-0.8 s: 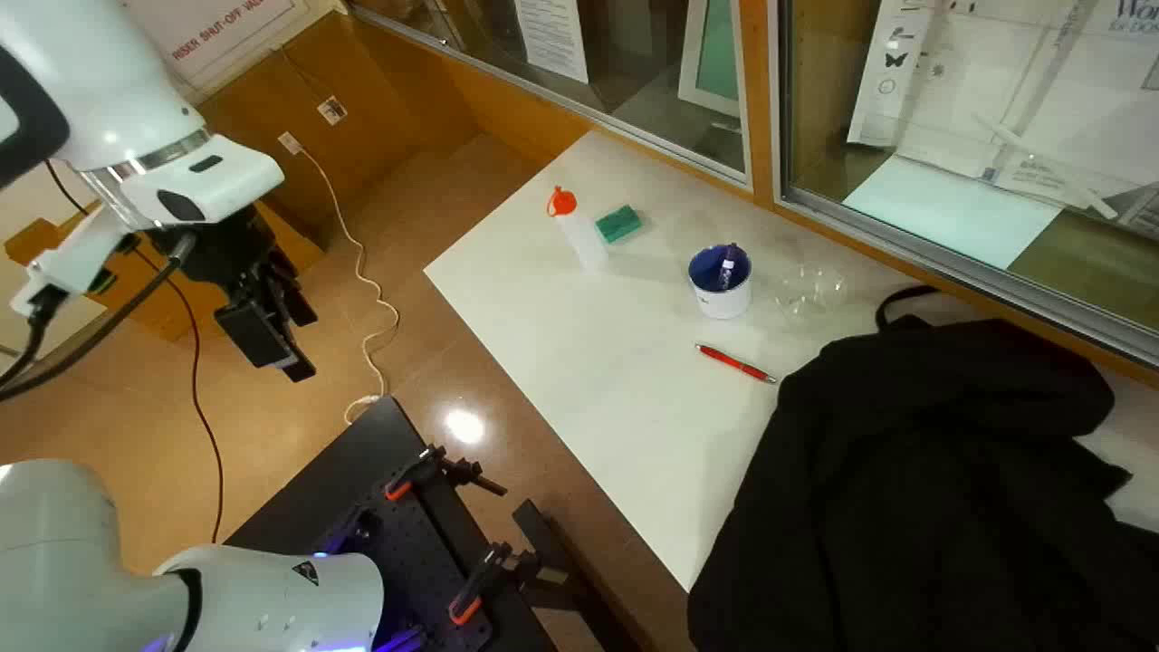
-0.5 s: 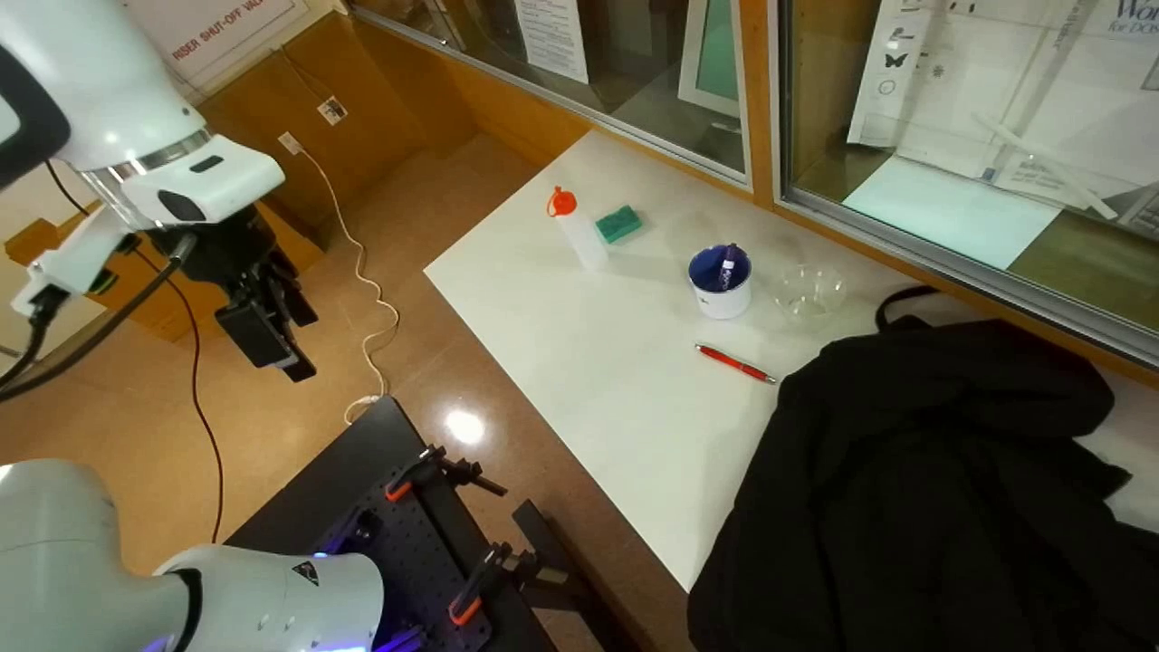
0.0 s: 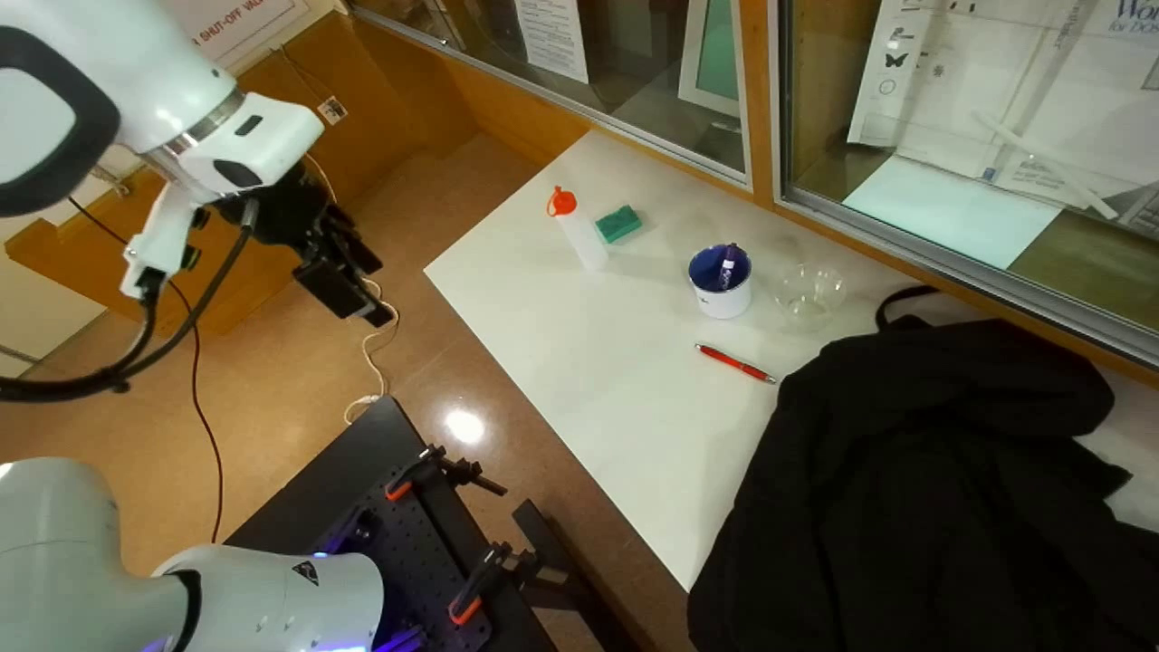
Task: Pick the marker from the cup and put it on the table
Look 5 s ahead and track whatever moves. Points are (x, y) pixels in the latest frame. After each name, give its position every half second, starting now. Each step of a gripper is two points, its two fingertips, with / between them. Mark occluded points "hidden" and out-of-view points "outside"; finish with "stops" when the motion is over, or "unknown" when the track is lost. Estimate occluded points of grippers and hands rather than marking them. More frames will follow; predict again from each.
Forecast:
gripper: (389, 315)/(378, 269) (515, 290)/(490, 246) (576, 293)/(547, 248) (582, 290)/(567, 235) (631, 292)/(606, 244) (704, 292)/(658, 258) (714, 290)/(666, 259) (723, 287)/(679, 266) (737, 282)/(697, 267) (734, 268)/(711, 261) (738, 271)/(713, 265)

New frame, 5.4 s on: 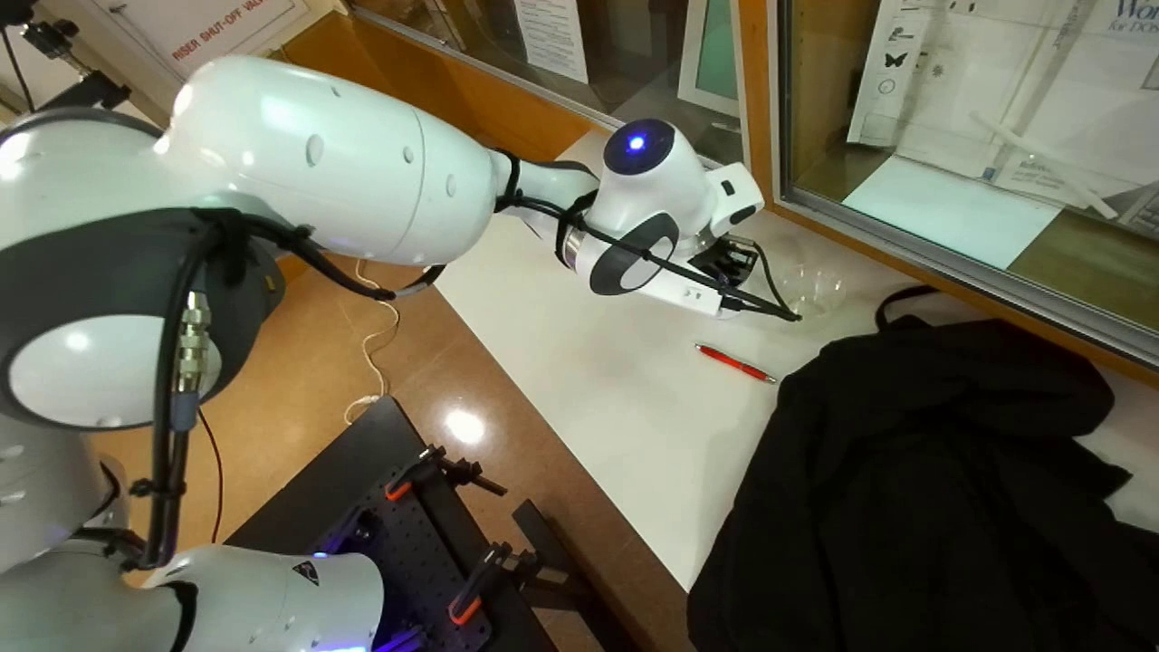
purple and white marker: hidden hidden hidden (709, 257) (652, 289) (601, 326) (596, 377) (611, 391) (622, 393) (632, 393) (632, 393)
gripper: (736, 278)/(712, 272) (741, 281)/(718, 275) (733, 266)/(724, 264) (733, 217)/(722, 215) (674, 254)/(663, 251) (611, 313)/(602, 309) (606, 368)/(599, 362) (620, 387)/(614, 381) (635, 387)/(628, 381) (647, 386)/(627, 367) (675, 323)/(636, 294)

